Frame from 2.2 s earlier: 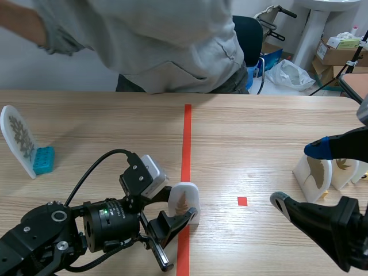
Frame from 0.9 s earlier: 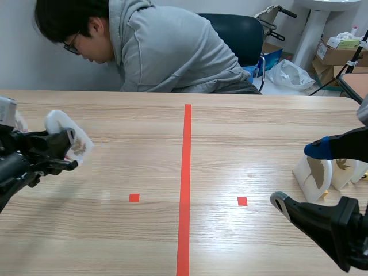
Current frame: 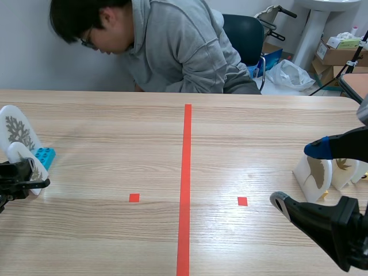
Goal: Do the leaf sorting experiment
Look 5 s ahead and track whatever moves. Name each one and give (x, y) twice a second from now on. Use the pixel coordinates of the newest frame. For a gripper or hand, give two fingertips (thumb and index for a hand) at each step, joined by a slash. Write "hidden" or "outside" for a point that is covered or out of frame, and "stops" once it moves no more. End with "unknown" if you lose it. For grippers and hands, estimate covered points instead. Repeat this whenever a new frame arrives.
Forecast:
white broad-leaf card with blue brick: hidden hidden hidden hidden hidden hidden hidden hidden (198, 118) (184, 192) (184, 192)
hand on the left: outside (210, 64)/(215, 71) (221, 53)/(230, 60) outside outside outside (188, 89)/(182, 93) (196, 95)/(193, 100) (194, 119)/(192, 126) (193, 176)/(171, 178) (185, 133)/(167, 133)
hand on the right: outside outside (223, 94)/(227, 100) (167, 81)/(160, 88) (160, 84)/(152, 90) (164, 89)/(158, 95) (197, 93)/(193, 98) (210, 94)/(204, 99) outside outside outside
robot's left gripper: (26, 161)/(26, 161) (12, 163)/(41, 161) (1, 166)/(49, 162) outside/(37, 137) (29, 105)/(81, 135) (55, 148)/(97, 193) (56, 150)/(96, 196) (55, 144)/(96, 190) stops

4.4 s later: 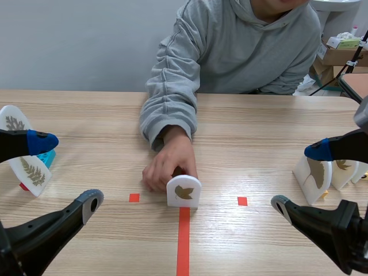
hand on the left: (195, 184)/(171, 187) (187, 142)/(167, 142) (178, 99)/(164, 97) outside outside outside outside outside outside outside outside
hand on the right: outside outside outside outside outside (148, 86)/(143, 92) (136, 89)/(131, 94) outside outside outside outside
robot's right gripper: (279, 192)/(312, 150) (279, 192)/(312, 150) (279, 192)/(312, 150) (279, 192)/(312, 150) (282, 183)/(314, 142) (274, 184)/(298, 150) (232, 190)/(248, 154) (191, 199)/(205, 162) (167, 210)/(181, 173) (176, 194)/(179, 185) (177, 190)/(178, 188)

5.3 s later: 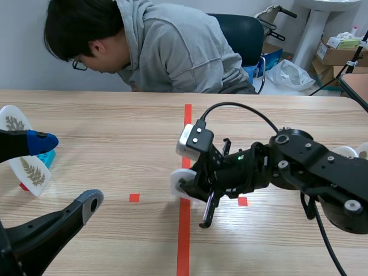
white broad-leaf card with blue brick: (187, 185) (239, 135) (271, 152) (277, 158) (268, 170) stops
white card with ginkgo leaf: hidden (313, 175) (313, 175) (316, 178) (317, 179) stops
white leaf-sprig card with green brick: hidden hidden hidden hidden hidden hidden hidden hidden hidden (181, 96) (188, 151)
hand on the left: outside outside (183, 98)/(177, 103) outside outside outside outside outside outside (177, 103)/(174, 114) (182, 153)/(189, 170)
hand on the right: outside (137, 84)/(133, 90) (200, 93)/(197, 99) outside outside outside outside outside outside outside outside
robot's right gripper: (181, 178)/(182, 176) (237, 128)/(239, 128) (268, 145)/(271, 145) (274, 152)/(277, 152) (267, 151)/(284, 151) (256, 151)/(287, 151) (274, 110)/(309, 102) (273, 120)/(307, 96) (261, 151)/(290, 120) stops

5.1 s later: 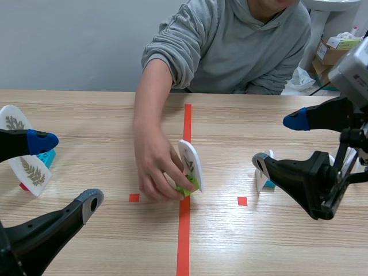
white leaf-sprig card with green brick: (190, 169) (193, 182) (190, 181) stops
hand on the left: (183, 170)/(194, 189) (179, 151)/(177, 197) (180, 171)/(193, 208) (188, 138)/(192, 161) (196, 105)/(192, 115) outside outside outside outside outside outside
robot's left gripper: (55, 144)/(96, 189) (55, 144)/(96, 189) (55, 144)/(96, 189) (55, 144)/(96, 189) (55, 144)/(96, 189) (55, 144)/(96, 189) (55, 144)/(96, 189) (54, 143)/(95, 188) (81, 162)/(113, 202) (122, 163)/(151, 197) (141, 159)/(172, 185)
robot's right gripper: (261, 151)/(290, 120) (261, 151)/(290, 120) (261, 151)/(290, 120) (261, 151)/(290, 120) (261, 151)/(290, 120) (261, 151)/(290, 120) (261, 151)/(290, 120) (261, 154)/(290, 122) (297, 151)/(327, 120) (309, 159)/(340, 128) (309, 159)/(340, 128)

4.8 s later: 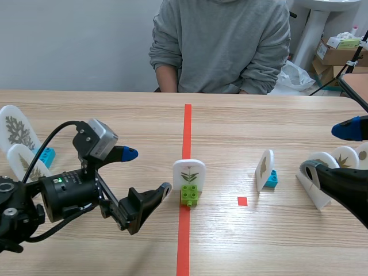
white leaf-sprig card with green brick: (189, 181) (189, 181) (189, 181) (189, 181) (189, 181) (189, 179) (188, 176) (162, 161) (115, 159) (65, 171) (51, 175)
robot's left gripper: (136, 156)/(166, 184) (154, 167)/(186, 192) (166, 166)/(200, 192) (177, 165)/(211, 191) (175, 160)/(206, 184) (191, 171)/(192, 172) (191, 172)/(192, 172) (171, 154)/(172, 155) (94, 139)/(95, 139) (54, 167)/(55, 167) (48, 169)/(49, 169)

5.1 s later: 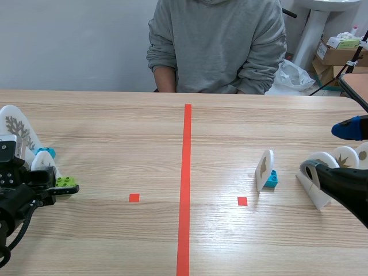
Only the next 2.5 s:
robot's left gripper: (47, 169)/(49, 169) (32, 171)/(64, 168) (21, 140)/(57, 141) (38, 121)/(72, 131) (57, 132)/(87, 154) (64, 145)/(91, 174)
robot's right gripper: (309, 158)/(340, 128) (309, 158)/(340, 128) (309, 158)/(340, 128) (310, 160)/(340, 129) (310, 161)/(340, 130) (319, 175)/(349, 148)

